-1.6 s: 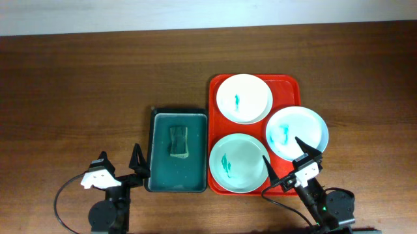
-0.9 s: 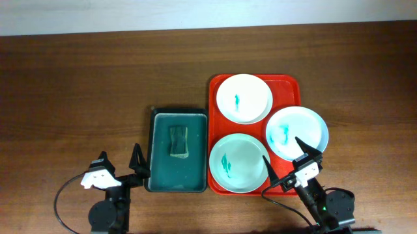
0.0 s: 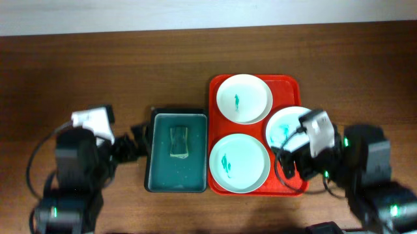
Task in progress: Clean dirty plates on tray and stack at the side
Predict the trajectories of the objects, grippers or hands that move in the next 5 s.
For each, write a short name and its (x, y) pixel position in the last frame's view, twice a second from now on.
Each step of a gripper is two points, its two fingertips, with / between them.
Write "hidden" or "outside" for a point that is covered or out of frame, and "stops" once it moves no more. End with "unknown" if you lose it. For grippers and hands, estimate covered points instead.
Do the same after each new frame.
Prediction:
pale green plate: (239, 163) (239, 163) (239, 163) (239, 163) (239, 163) (240, 160) (241, 153) stops
green and yellow sponge: (179, 142) (180, 141) (181, 139) (179, 143) (176, 145) (180, 138) (198, 135) (235, 155) (229, 158) (236, 158) (229, 162)
robot's left gripper: (112, 130)/(146, 123) (174, 151)/(190, 151) (174, 143)/(195, 142) (173, 135)/(184, 135) (175, 148)/(177, 148) (180, 126)/(180, 126) (204, 119)/(204, 119) (242, 149)/(242, 149) (224, 149)/(224, 149) (245, 151)/(245, 151) (226, 153)/(226, 153)
robot's right gripper: (272, 148)/(303, 129) (270, 156)/(286, 153) (272, 156)/(289, 154) (278, 155)/(294, 155) (280, 167)/(297, 169) (262, 158)/(272, 159) (269, 157)/(269, 158) stops

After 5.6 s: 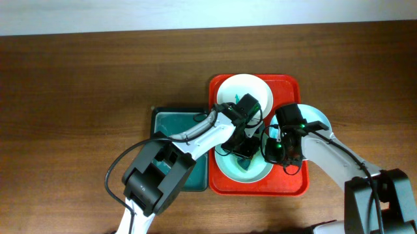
pale green plate: (244, 154) (242, 153) (241, 154) (242, 156) (241, 152) (237, 141) (209, 132) (193, 126) stops
green and yellow sponge: (245, 162) (234, 154) (224, 151) (209, 154) (184, 150) (183, 150) (183, 150) (183, 150) hidden hidden hidden
robot's left gripper: (252, 158)/(252, 158) (237, 144)/(237, 144) (219, 143)/(219, 143) (208, 138)/(208, 138) (175, 148)/(194, 149) (125, 126)/(159, 115) (118, 128)/(151, 116) stops
robot's right gripper: (271, 160)/(272, 160) (270, 159)/(270, 159) (269, 160)/(269, 160) (270, 163)/(271, 163) (270, 162)/(271, 162) (267, 139)/(267, 139) (230, 127)/(230, 127) (224, 121)/(225, 121) stops

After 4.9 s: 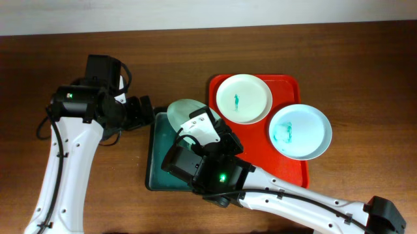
pale green plate: (194, 124) (195, 123) (194, 126) (287, 108) (350, 106) (354, 125) (354, 133) stops
light blue plate: (300, 132) (300, 132) (300, 132) (300, 132) (300, 132) (300, 132) (299, 131) (269, 145) (251, 156) (251, 158) (251, 160)
robot's left gripper: (118, 128)/(151, 116) (118, 128)/(151, 116) (118, 128)/(151, 116) (118, 128)/(151, 116) (118, 128)/(151, 116) (118, 128)/(152, 116) (118, 128)/(151, 116) (118, 128)/(151, 116) (118, 127)/(152, 115) (169, 147)/(184, 148) (183, 166)/(183, 166)
robot's right gripper: (222, 121)/(222, 121) (222, 119)/(222, 119) (218, 121)/(218, 121) (291, 100)/(291, 100) (384, 156)/(384, 156) (356, 131)/(367, 142) (326, 130)/(332, 132) (305, 143)/(305, 143) (279, 159)/(290, 161) (281, 136)/(292, 136) (281, 137)/(292, 136)

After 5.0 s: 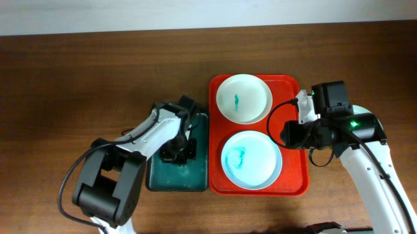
light blue plate: (251, 160) (251, 160) (251, 160) (251, 160) (251, 160) (251, 161) (255, 176) (255, 181) (252, 170) (249, 158) (253, 153)
green and yellow sponge: (180, 152) (182, 154) (178, 155) (179, 157) (180, 142) (207, 143) (222, 145) (222, 145) (226, 148) (236, 156) (239, 152)
robot's left gripper: (183, 166)/(183, 166) (177, 145)/(184, 145) (170, 148)/(188, 151) (181, 154)/(181, 154) (182, 135)/(182, 135) (212, 136)/(212, 136) (233, 138)/(233, 138) (220, 140)/(220, 140) (234, 132)/(234, 132) (244, 155)/(244, 155) (232, 144)/(232, 144)
robot's right gripper: (281, 137)/(292, 136) (281, 138)/(292, 137) (281, 138)/(292, 137) (281, 145)/(290, 145) (289, 149)/(295, 150) (281, 153)/(286, 153) (274, 158)/(281, 159) (280, 187)/(288, 189) (280, 156)/(281, 156) stops

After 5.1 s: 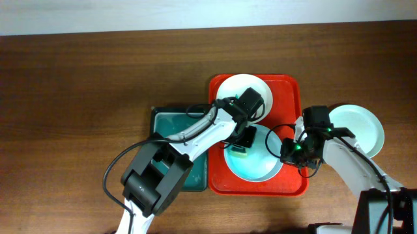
light blue plate: (253, 153) (253, 154) (240, 152) (236, 150) (239, 152) (240, 153) (240, 152) (242, 151) (243, 149) (243, 151) (238, 153)
green and yellow sponge: (239, 151) (248, 154) (232, 149) (222, 147) (224, 150) (222, 154) (217, 151) (214, 145) (210, 139) (177, 135) (179, 141)
robot's left gripper: (242, 143)/(242, 143) (261, 148)/(261, 148) (227, 142)/(227, 142) (217, 139)/(217, 139) (231, 146)/(231, 146) (220, 149)/(220, 149) (232, 145)/(232, 145) (237, 147)/(237, 147) (223, 132)/(223, 132) (178, 137)/(178, 137) (147, 124)/(179, 121)
robot's right gripper: (281, 158)/(282, 159) (282, 159)/(283, 159) (280, 158)/(281, 159) (269, 156)/(276, 157) (267, 152)/(267, 152) (268, 153)/(268, 153) (271, 154)/(272, 154) (271, 154)/(271, 154) (271, 154)/(271, 154) (270, 154)/(271, 154) (275, 155)/(275, 155)

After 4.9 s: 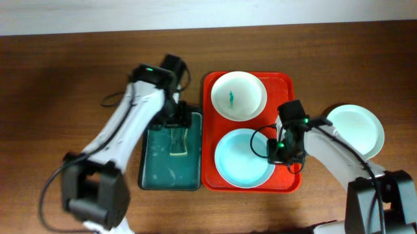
light blue plate: (245, 158) (208, 133) (185, 130) (182, 125) (182, 125) (182, 125) (182, 128) (232, 111) (302, 99) (351, 126) (354, 131)
robot's left gripper: (161, 129)/(187, 128) (106, 121)/(142, 109) stops
robot's right gripper: (272, 161)/(273, 161) (235, 127)/(236, 127) (218, 119)/(218, 119) (208, 124)/(208, 123) (209, 123)/(209, 123) (209, 123)/(209, 123) (208, 124)/(209, 124) (218, 119)/(218, 119) (355, 119)/(355, 119) (362, 138)/(369, 149) (285, 91)/(297, 92)

